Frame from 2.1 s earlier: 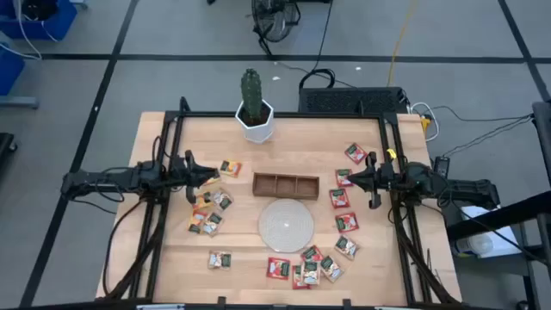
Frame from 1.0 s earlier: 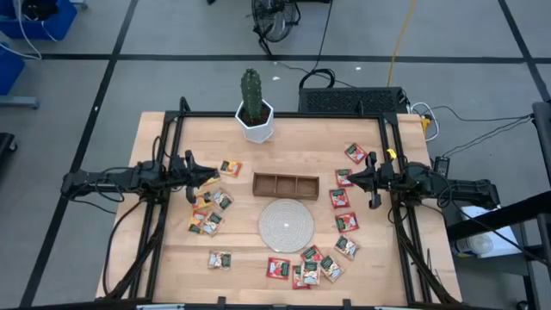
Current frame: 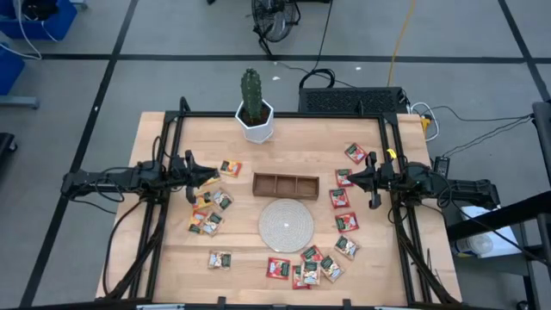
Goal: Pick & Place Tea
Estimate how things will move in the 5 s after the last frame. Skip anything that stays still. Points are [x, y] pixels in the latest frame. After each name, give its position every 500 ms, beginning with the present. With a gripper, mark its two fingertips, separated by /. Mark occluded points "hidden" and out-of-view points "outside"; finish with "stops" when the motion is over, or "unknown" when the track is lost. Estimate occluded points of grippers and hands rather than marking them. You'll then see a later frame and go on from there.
red tea packet: [356, 153] [356, 153] [356, 153] [356, 153] [356, 153] [356, 153] [356, 153] [356, 153] [356, 153] [344, 155] [330, 156]
robot's right gripper: [346, 178]/[346, 178] [346, 178]/[346, 178] [348, 176]/[348, 176] [349, 156]/[351, 154] [351, 150]/[362, 144] [357, 151]/[368, 147] [358, 154]/[369, 150] [352, 155]/[362, 150] [355, 154]/[360, 152] [354, 147]/[355, 147] [334, 146]/[334, 146]

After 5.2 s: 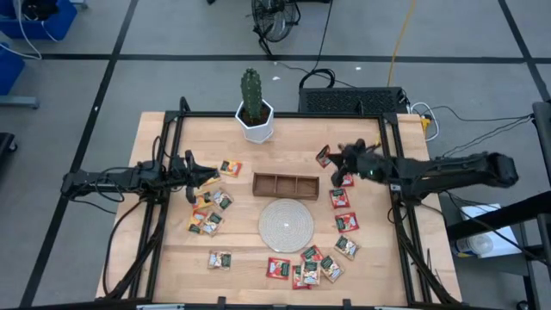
red tea packet: [325, 157] [312, 169] [301, 179] [299, 181] [302, 184] hidden [302, 185] stops
robot's right gripper: [327, 154]/[327, 154] [311, 175]/[311, 175] [302, 178]/[302, 178] [303, 178]/[303, 178] [301, 180]/[305, 175] [296, 184]/[298, 176] [301, 179]/[300, 170] [297, 179]/[296, 171] stops

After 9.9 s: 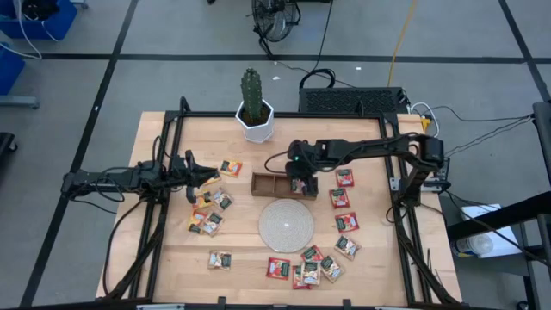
robot's right gripper: [291, 175]/[291, 175] [293, 170]/[293, 170] [295, 171]/[295, 171] [303, 175]/[303, 175] [301, 181]/[302, 175] [299, 181]/[299, 171] [296, 180]/[295, 172] [295, 177]/[295, 177] [297, 173]/[297, 173] [309, 176]/[309, 176] [308, 175]/[308, 175]

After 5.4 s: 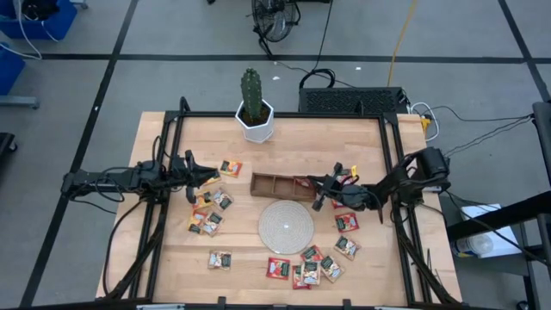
robot's right gripper: [306, 175]/[306, 175] [306, 176]/[306, 175] [307, 171]/[311, 166] [298, 183]/[298, 183] [300, 190]/[300, 190] [305, 186]/[305, 186] [304, 179]/[304, 179] [303, 183]/[303, 183] [329, 170]/[329, 169] [338, 171]/[347, 162] [341, 180]/[351, 173]

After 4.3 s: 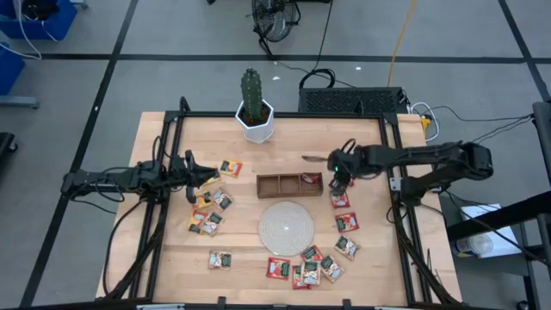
red tea packet: [344, 177] [344, 177] [347, 179] [349, 179] [351, 177] hidden hidden hidden hidden [328, 173] [317, 176]
robot's right gripper: [337, 174]/[342, 166] [339, 175]/[349, 168] [348, 187]/[358, 181] [351, 183]/[352, 182] [345, 174]/[345, 174] [351, 184]/[361, 175] [350, 183]/[361, 175] [355, 180]/[357, 178] [349, 173]/[349, 172] [331, 177]/[331, 177] [316, 183]/[316, 183]

